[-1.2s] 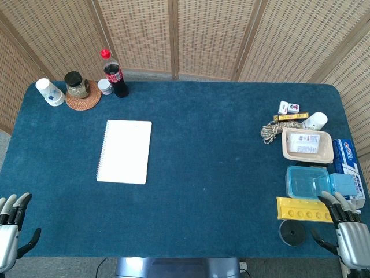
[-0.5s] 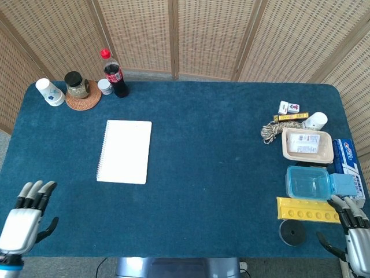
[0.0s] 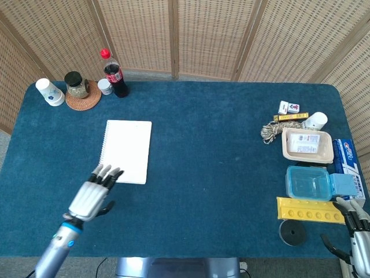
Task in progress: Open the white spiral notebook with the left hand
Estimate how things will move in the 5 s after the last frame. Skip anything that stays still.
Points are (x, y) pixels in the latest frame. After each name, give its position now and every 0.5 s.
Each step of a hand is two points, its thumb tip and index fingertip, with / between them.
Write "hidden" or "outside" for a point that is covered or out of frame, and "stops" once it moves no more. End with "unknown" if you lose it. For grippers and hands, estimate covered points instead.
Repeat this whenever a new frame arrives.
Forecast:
white spiral notebook: (125, 151) (125, 151) (125, 151) (124, 150) (123, 149) (121, 145) (114, 143) (101, 143) (98, 145) stops
left robot hand: (113, 202)/(123, 171) (137, 192)/(146, 164) (144, 186)/(153, 159) (145, 183)/(152, 156) (145, 181)/(151, 153) (128, 173)/(130, 142) (93, 170)/(86, 138) (51, 180)/(36, 150) (33, 200)/(18, 168) (31, 226)/(22, 192) (37, 237)/(29, 202)
right robot hand: (323, 235)/(333, 203) (330, 234)/(343, 203) (337, 234)/(351, 203) (340, 234)/(355, 204) (342, 235)/(357, 204) (347, 236)/(365, 205) (348, 235)/(367, 205) (346, 235)/(363, 205) (339, 235)/(354, 204) (324, 229)/(336, 198) (317, 228)/(326, 196)

